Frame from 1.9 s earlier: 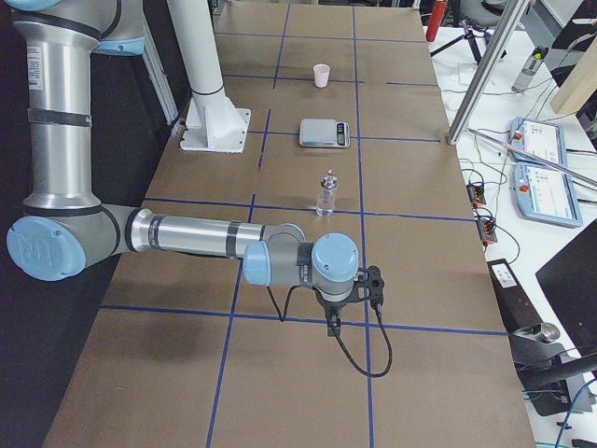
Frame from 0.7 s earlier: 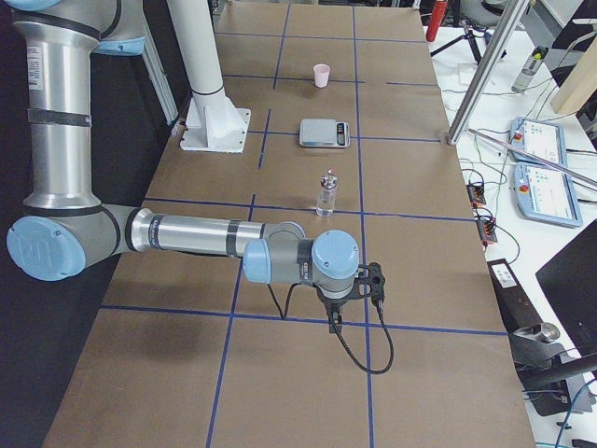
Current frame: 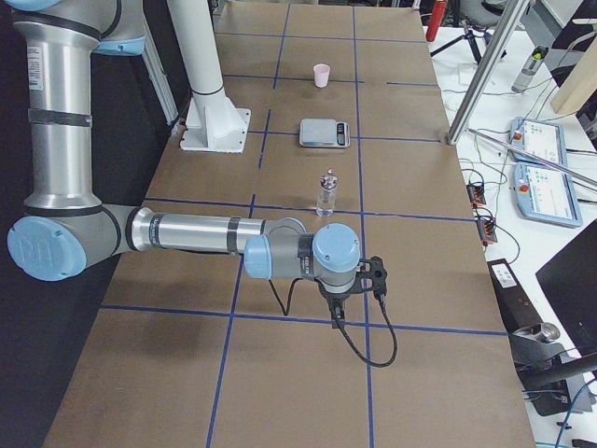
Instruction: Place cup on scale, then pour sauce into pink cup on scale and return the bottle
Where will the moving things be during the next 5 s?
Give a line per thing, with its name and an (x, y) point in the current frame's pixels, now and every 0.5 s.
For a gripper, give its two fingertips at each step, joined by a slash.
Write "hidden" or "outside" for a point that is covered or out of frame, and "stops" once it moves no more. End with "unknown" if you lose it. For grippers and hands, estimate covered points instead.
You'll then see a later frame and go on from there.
robot's left gripper: outside (335, 9)/(332, 16) (322, 39)/(325, 47) (320, 52)/(323, 61) (320, 58)/(324, 67) (319, 61)/(323, 71) (319, 65)/(321, 72) (318, 68)/(320, 72) (319, 70)/(319, 71) (319, 64)/(319, 65) (325, 69)/(326, 69)
robot's right gripper: (334, 284)/(337, 319) (334, 284)/(337, 319) (336, 284)/(339, 318) (338, 282)/(342, 316) (341, 279)/(345, 313) (342, 277)/(347, 311) stops

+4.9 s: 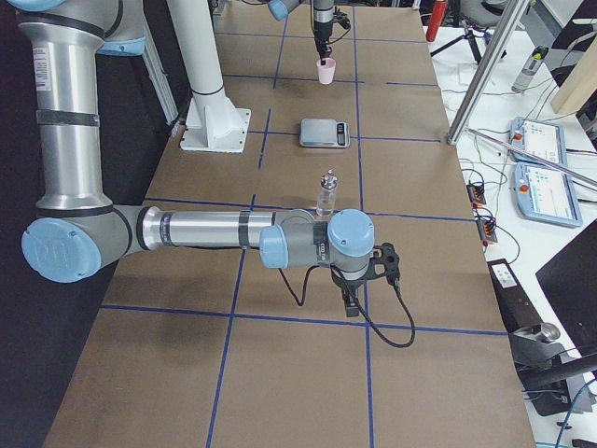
pink cup: (326, 71) (324, 89) (323, 107) (322, 117) stops
robot's left gripper: (323, 65)/(323, 65) (327, 84)/(327, 85) (319, 105)/(319, 106) (318, 111)/(318, 111) (319, 114)/(319, 114) (316, 109)/(322, 115) (317, 95)/(327, 105) (322, 70)/(332, 79) (327, 51)/(336, 59) (337, 29)/(343, 38) (347, 8)/(348, 19)
robot's right gripper: (345, 274)/(350, 308) (344, 272)/(349, 306) (344, 271)/(350, 304) (345, 270)/(350, 303) (346, 268)/(351, 302) (346, 267)/(352, 300) (346, 256)/(352, 289) (328, 213)/(333, 244) (310, 169)/(311, 197) (298, 151)/(295, 175) (291, 157)/(288, 179)

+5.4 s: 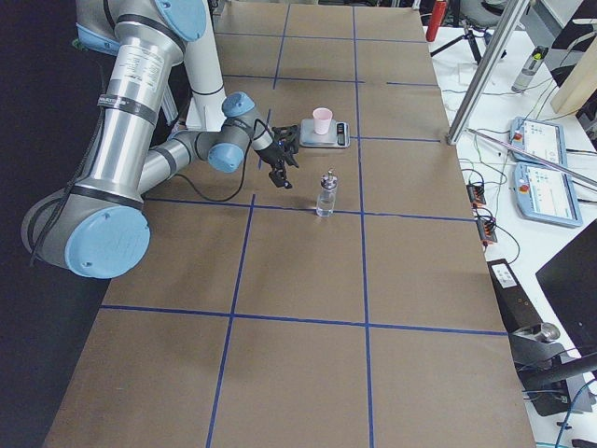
clear glass sauce bottle: (326, 196) (326, 196) (326, 196) (326, 196) (326, 196) (326, 196) (327, 196) (328, 196) (330, 191) (335, 171) (341, 150)
robot's left gripper: outside/(347, 4) outside stops
robot's right gripper: (293, 167)/(290, 188) (300, 178)/(299, 199) (308, 184)/(310, 204) (312, 184)/(313, 203) (313, 186)/(315, 204) (317, 190)/(319, 208) (324, 188)/(326, 206) (326, 191)/(329, 208) (331, 192)/(333, 205) (339, 174)/(342, 186) (346, 145)/(350, 154)

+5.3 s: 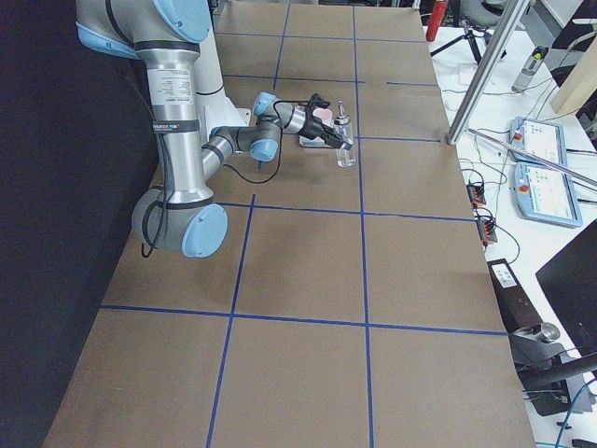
clear glass sauce bottle: (344, 139) (342, 133) (339, 126) (338, 122) (341, 123) (343, 122) (344, 121) (344, 119) (345, 113) stops
robot's right gripper: (346, 139)/(351, 145) (341, 133)/(346, 131) (339, 132)/(343, 125) (341, 131)/(345, 120) (344, 130)/(347, 117) (346, 131)/(348, 116) (347, 132)/(348, 116) (347, 128)/(348, 111) (348, 119)/(348, 102) stops

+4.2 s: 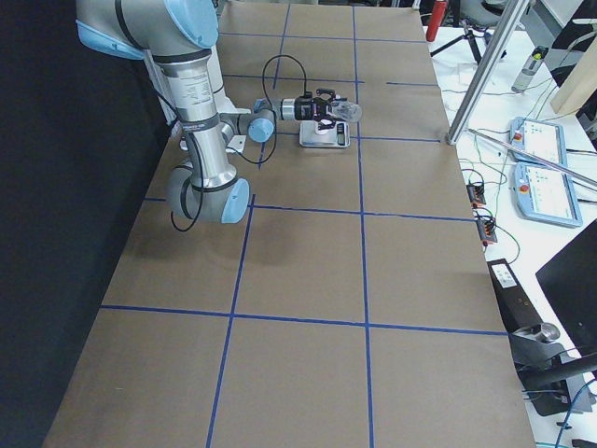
clear glass sauce bottle: (345, 111) (345, 113) (344, 115) (342, 117) (340, 116) (336, 111) (339, 114) (344, 122) (345, 136) (340, 158) (335, 174)
robot's right gripper: (348, 118)/(348, 100) (348, 120)/(348, 102) (347, 123)/(348, 106) (346, 124)/(348, 110) (343, 125)/(346, 113) (338, 119)/(342, 111) (335, 115)/(340, 114) (345, 123)/(350, 128) (350, 137)/(352, 146) (344, 159)/(342, 171) (340, 172)/(336, 185)

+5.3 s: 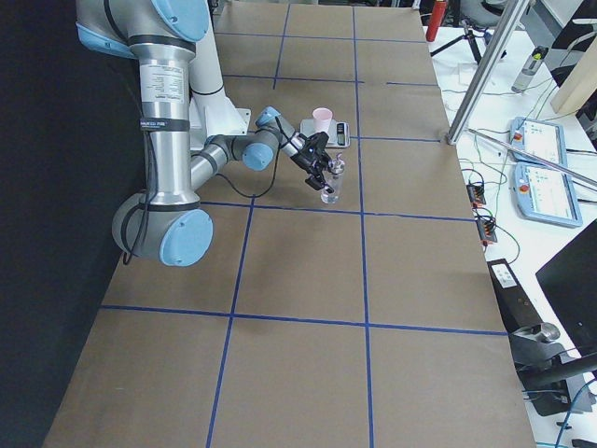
clear glass sauce bottle: (333, 181) (330, 186) (326, 190) (326, 192) (325, 193) stops
robot's right gripper: (338, 179)/(333, 191) (336, 185)/(330, 198) (331, 189)/(325, 202) (331, 193)/(325, 206) (330, 193)/(324, 205) (329, 192)/(323, 205) (329, 193)/(323, 205) (328, 194)/(323, 206) (328, 193)/(322, 205) (328, 189)/(320, 206) (325, 185)/(316, 203)

